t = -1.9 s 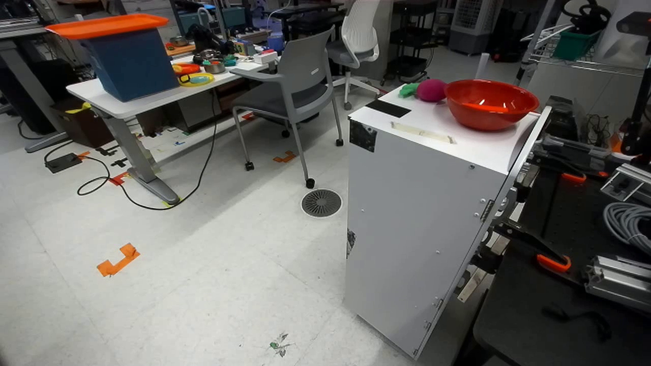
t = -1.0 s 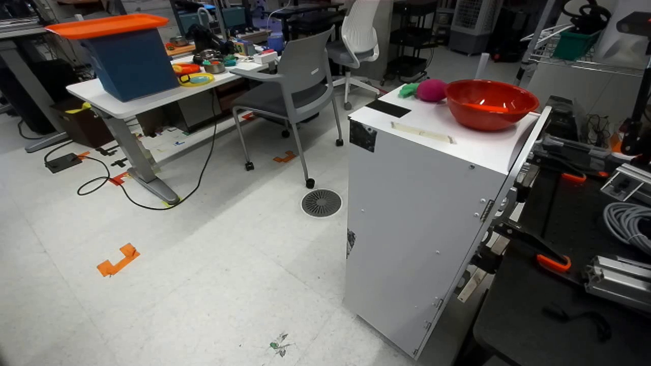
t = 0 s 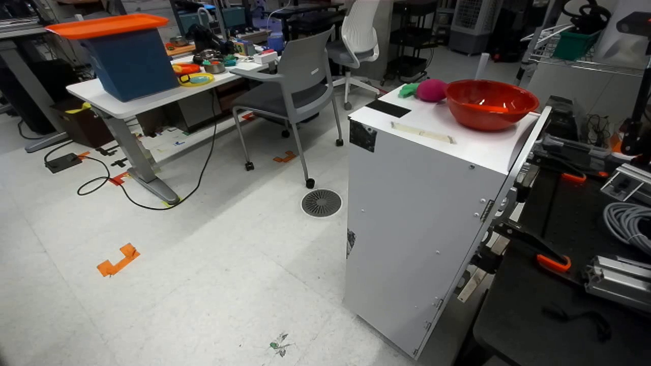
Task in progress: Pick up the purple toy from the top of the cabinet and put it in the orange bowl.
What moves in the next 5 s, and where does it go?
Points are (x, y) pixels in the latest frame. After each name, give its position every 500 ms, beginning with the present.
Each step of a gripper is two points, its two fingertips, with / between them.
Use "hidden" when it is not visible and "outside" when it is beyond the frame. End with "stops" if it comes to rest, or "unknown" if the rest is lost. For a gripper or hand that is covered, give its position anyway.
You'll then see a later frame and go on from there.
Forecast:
black robot gripper: outside outside (534, 32)/(523, 46) (531, 72)/(519, 79) (528, 66)/(514, 73) (508, 46)/(500, 52) (506, 47)/(495, 49) (503, 67)/(491, 59) (501, 85)/(489, 76) (506, 88)/(499, 77) (511, 88)/(513, 78)

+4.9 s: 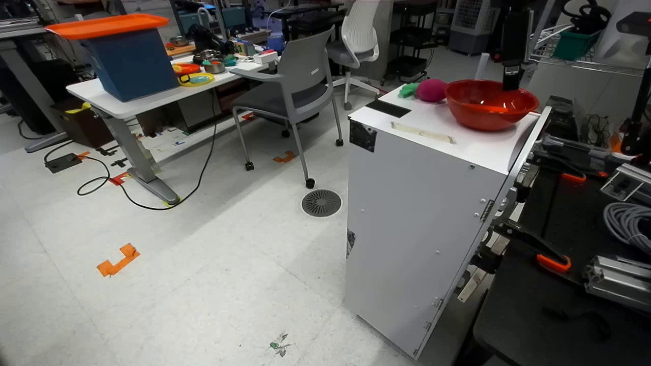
black robot gripper: (510, 88)/(513, 78) (518, 84)/(516, 73) (510, 79)/(512, 67) (495, 87)/(501, 73) (483, 101)/(489, 83) (484, 101)/(490, 83) (487, 101)/(494, 83) (502, 100)/(511, 83) (506, 102)/(517, 86) (506, 99)/(520, 84) (504, 97)/(517, 81)

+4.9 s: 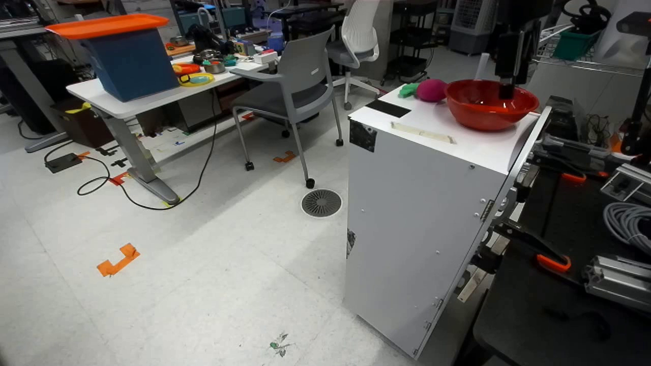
black robot gripper: (506, 98)/(519, 82) (499, 94)/(512, 79) (489, 93)/(500, 77) (493, 100)/(501, 84) (498, 104)/(505, 88) (500, 108)/(507, 90) (500, 108)/(509, 90) (501, 109)/(509, 91) (501, 111)/(509, 94) (501, 112)/(508, 98) (502, 111)/(507, 102)

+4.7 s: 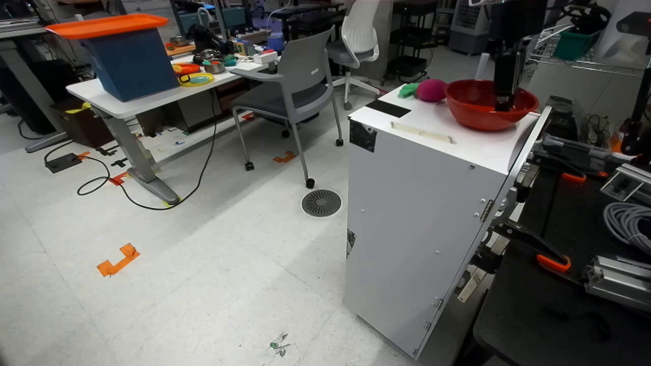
black robot gripper: (501, 112)/(508, 101) (502, 110)/(507, 103) (503, 109)/(506, 105) (506, 107)/(510, 102) (508, 105)/(516, 99) (510, 103)/(520, 96) (510, 103)/(522, 95) (502, 98)/(515, 89) (490, 95)/(502, 85) (480, 97)/(491, 87) (477, 100)/(488, 89)

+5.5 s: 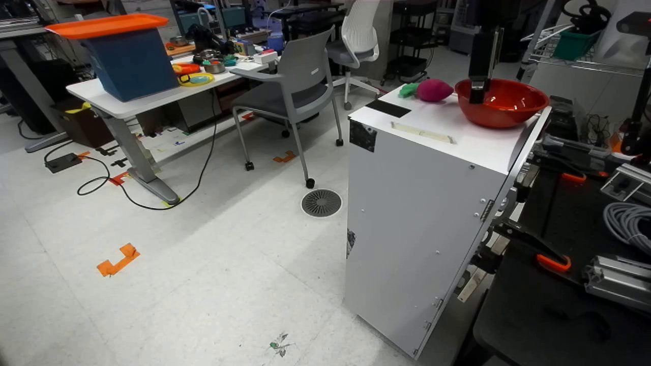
black robot gripper: (476, 103)/(485, 91) (478, 89)/(487, 78) (496, 42)/(506, 34) outside outside outside outside outside outside outside (469, 27)/(477, 18)

